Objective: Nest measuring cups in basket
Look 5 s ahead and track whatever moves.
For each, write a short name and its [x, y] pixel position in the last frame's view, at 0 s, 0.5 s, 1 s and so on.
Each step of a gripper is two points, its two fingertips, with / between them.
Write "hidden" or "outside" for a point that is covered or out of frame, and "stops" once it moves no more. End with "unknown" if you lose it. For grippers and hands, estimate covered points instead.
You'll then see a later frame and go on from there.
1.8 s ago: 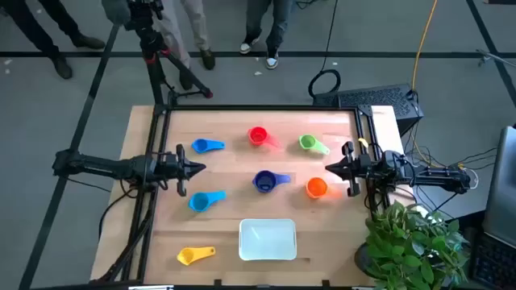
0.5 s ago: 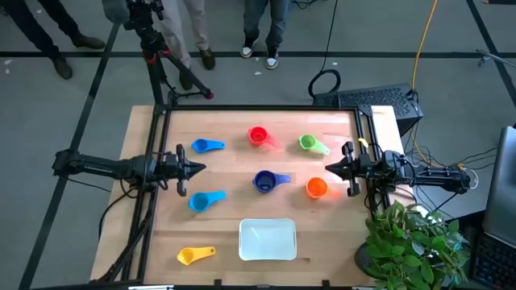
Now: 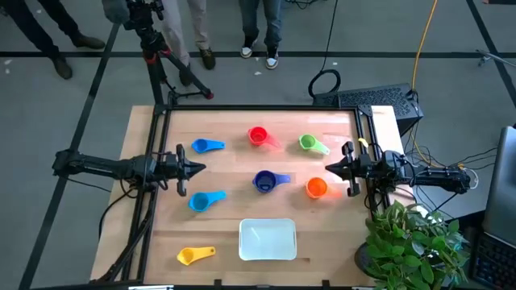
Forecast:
robot's right gripper: [325, 170]/[325, 170] [330, 162]/[330, 162] [323, 159]/[323, 159] [327, 163]/[327, 161] [330, 180]/[330, 172] [334, 188]/[334, 180] [329, 197]/[329, 186] [330, 191]/[332, 178] [332, 197]/[334, 185] stops

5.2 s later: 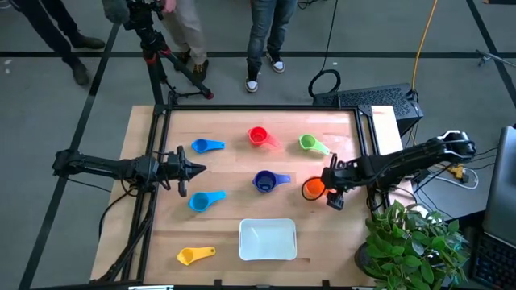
orange measuring cup: [320, 187] [319, 186] [318, 186] [310, 181] [302, 176] [289, 175] [276, 174] [273, 175] [273, 182] stops
robot's right gripper: [326, 197]/[330, 185] [327, 196]/[330, 185] [327, 195]/[329, 189] [321, 195]/[323, 189] [310, 185]/[311, 179] [291, 175]/[291, 168] [284, 176]/[282, 170] [283, 178]/[282, 171] [283, 183]/[282, 175] [283, 183]/[282, 172] [273, 144]/[275, 133]

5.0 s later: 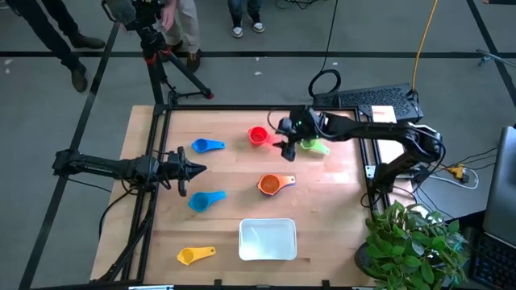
red measuring cup: [261, 137] [261, 137] [261, 137] [261, 137] [261, 137] [261, 137] [261, 137] [261, 139] [267, 155] [273, 171] [276, 182]
robot's right gripper: [273, 144]/[275, 133] [268, 141]/[272, 127] [266, 144]/[270, 131] [268, 142]/[273, 129] [268, 145]/[273, 132] [268, 144]/[272, 135] [270, 143]/[272, 138] [270, 142]/[272, 137] [280, 177]/[280, 171] [287, 183]/[286, 176] [287, 188]/[286, 180]

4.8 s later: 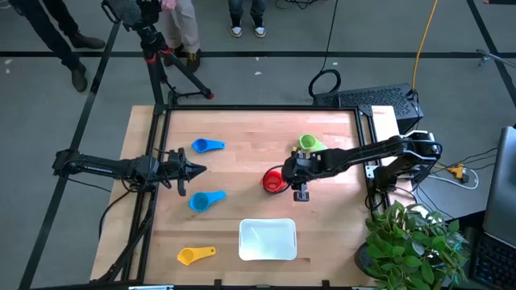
teal measuring cup: [205, 200] [205, 200] [205, 200] [205, 200] [207, 198] [215, 191] [224, 184] [242, 170] [267, 173] [276, 179] [274, 182]
robot's left gripper: [207, 169]/[207, 169] [207, 166]/[207, 169] [202, 165]/[203, 171] [195, 186]/[197, 193] [193, 189]/[197, 199] [195, 196]/[195, 197] [208, 187]/[208, 187] [233, 165]/[233, 166] [260, 169]/[260, 169] [267, 176]/[267, 176] [266, 178]/[266, 178]
robot's right gripper: [287, 183]/[287, 177] [287, 190]/[286, 178] [285, 178]/[285, 165] [286, 176]/[286, 162] [286, 176]/[286, 162] [286, 176]/[286, 162] [287, 176]/[286, 162] [296, 170]/[297, 156] [305, 166]/[307, 153] [313, 163]/[316, 151] [314, 164]/[318, 151]

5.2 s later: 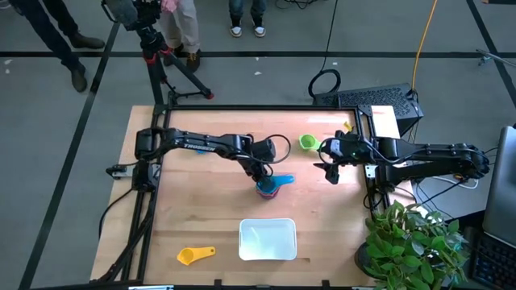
teal measuring cup: [272, 183] [264, 185] stops
green measuring cup: [312, 144] [312, 144] [312, 144] [312, 144] [312, 144] [312, 144] [312, 143] [305, 146] [289, 155] [272, 164] [268, 175]
robot's left gripper: [263, 178]/[263, 178] [253, 179]/[253, 180] [251, 176]/[255, 182] [248, 157]/[250, 164] [237, 162]/[238, 170] [229, 161]/[230, 171] [229, 162]/[230, 171] [229, 162]/[230, 171] [223, 160]/[226, 168] [206, 159]/[211, 165] [201, 156]/[206, 162]
robot's right gripper: [314, 164]/[318, 151] [313, 163]/[317, 151] [313, 163]/[316, 150] [314, 155]/[320, 145] [317, 152]/[322, 142] [316, 153]/[322, 142] [318, 149]/[320, 145] [317, 149]/[319, 144] [300, 157]/[302, 151] [281, 171]/[281, 164] [276, 181]/[276, 175]

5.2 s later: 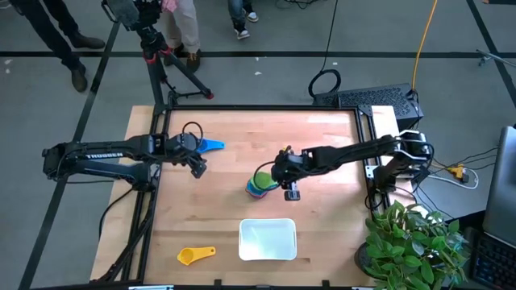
small blue measuring cup: [206, 146] [206, 146] [206, 146] [206, 146] [206, 146] [206, 146] [216, 151] [228, 158] [242, 165] [253, 169] [256, 172]
robot's left gripper: [201, 155]/[206, 161] [202, 155]/[207, 161] [201, 154]/[206, 159] [193, 135]/[198, 141] [194, 136]/[199, 142] [193, 142]/[198, 147] [196, 149]/[196, 149] [210, 157]/[211, 157] [229, 165]/[229, 165] [244, 170]/[244, 171] [244, 171]/[244, 172]
robot's right gripper: [277, 183]/[276, 177] [277, 184]/[276, 175] [275, 185]/[274, 175] [278, 173]/[277, 163] [284, 174]/[284, 164] [284, 174]/[284, 164] [284, 174]/[284, 164] [275, 167]/[275, 157] [270, 169]/[269, 158] [264, 176]/[264, 159] [264, 174]/[264, 161]

